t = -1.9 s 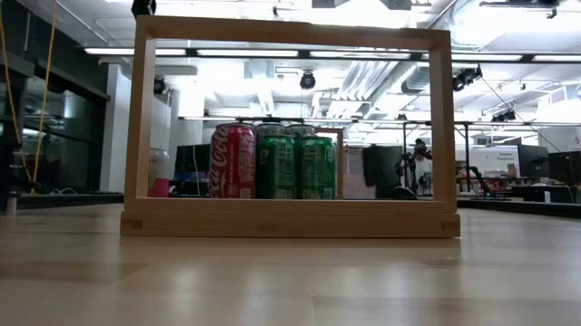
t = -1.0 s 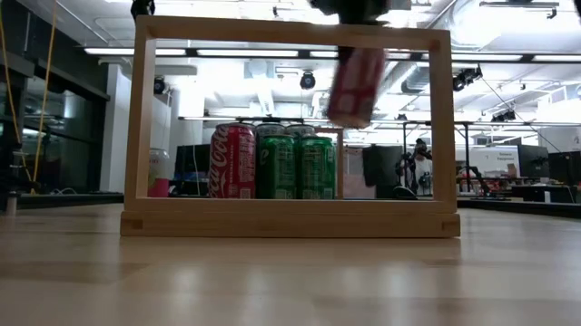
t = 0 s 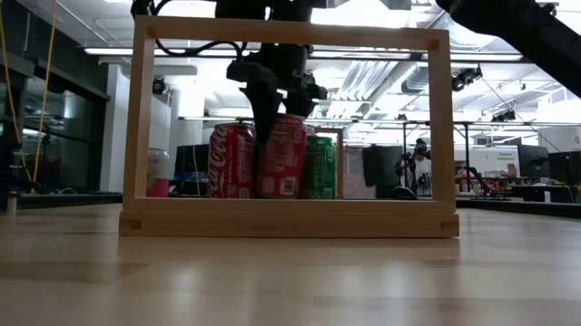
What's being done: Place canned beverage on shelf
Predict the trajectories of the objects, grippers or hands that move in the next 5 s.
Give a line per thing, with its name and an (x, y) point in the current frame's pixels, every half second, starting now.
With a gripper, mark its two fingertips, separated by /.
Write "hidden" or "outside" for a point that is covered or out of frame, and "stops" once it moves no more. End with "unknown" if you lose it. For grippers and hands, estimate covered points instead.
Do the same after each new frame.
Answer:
robot's right gripper: (265, 141)/(288, 142) (261, 141)/(288, 142) (254, 125)/(280, 129) (280, 92)/(297, 96) (343, 120)/(346, 121) (324, 155)/(325, 156) (316, 180)/(316, 180) (304, 177)/(304, 177) (307, 173)/(307, 173) (371, 81)/(371, 81) outside

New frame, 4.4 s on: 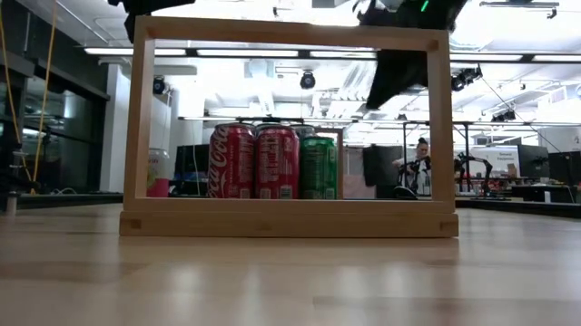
robot's right gripper: (368, 111)/(368, 111) outside outside outside outside outside outside outside outside outside outside

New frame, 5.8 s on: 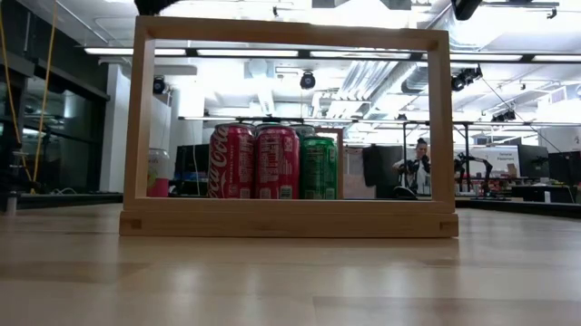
robot's right gripper: outside outside outside (435, 2)/(435, 2) (437, 7)/(437, 7) (436, 8)/(436, 8) (437, 14)/(437, 14) (440, 20)/(440, 20) (441, 25)/(441, 25) outside outside

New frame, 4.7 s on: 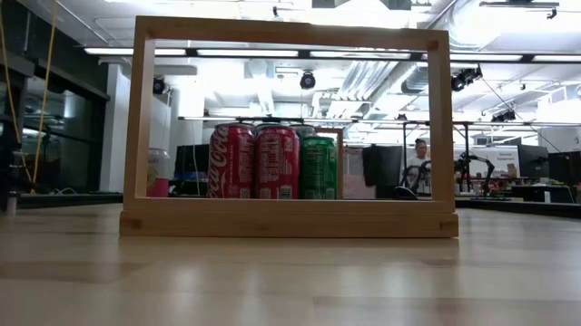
robot's right gripper: outside outside outside outside/(324, 1) outside outside outside outside/(307, 7) outside outside/(306, 5) outside

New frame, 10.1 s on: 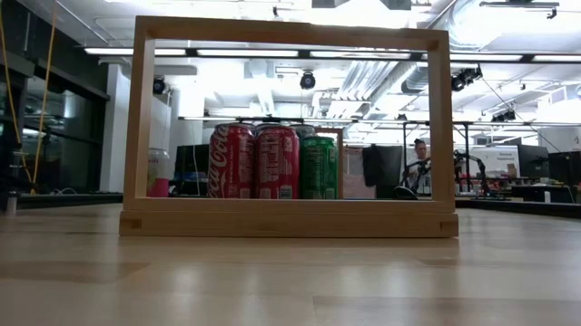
robot's right gripper: outside outside outside outside outside/(281, 1) outside outside outside outside outside outside

